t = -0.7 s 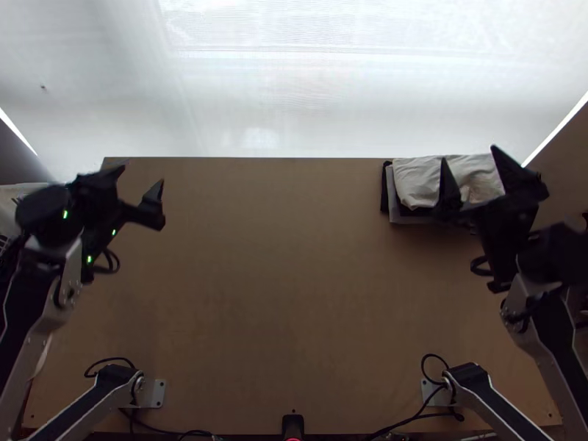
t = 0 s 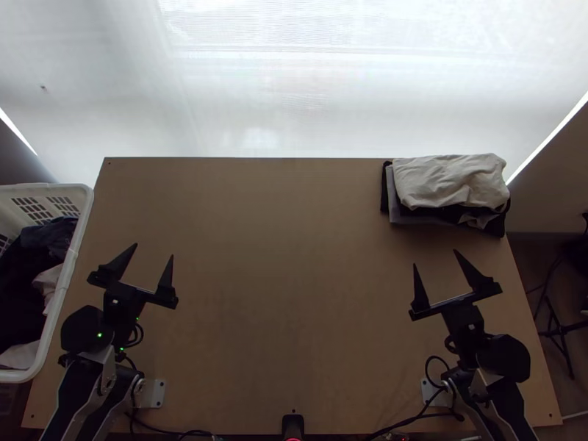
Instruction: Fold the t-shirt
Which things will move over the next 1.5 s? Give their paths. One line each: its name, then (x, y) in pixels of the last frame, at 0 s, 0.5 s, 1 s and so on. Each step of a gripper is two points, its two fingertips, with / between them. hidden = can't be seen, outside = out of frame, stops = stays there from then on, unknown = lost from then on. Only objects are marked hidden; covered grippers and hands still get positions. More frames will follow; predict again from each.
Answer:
robot's left gripper: (140, 242)/(177, 256) (159, 263)/(191, 278) (170, 274)/(199, 293) (171, 275)/(200, 296)
robot's right gripper: (411, 262)/(454, 247) (387, 290)/(419, 266) (378, 308)/(403, 280) (378, 309)/(403, 281)

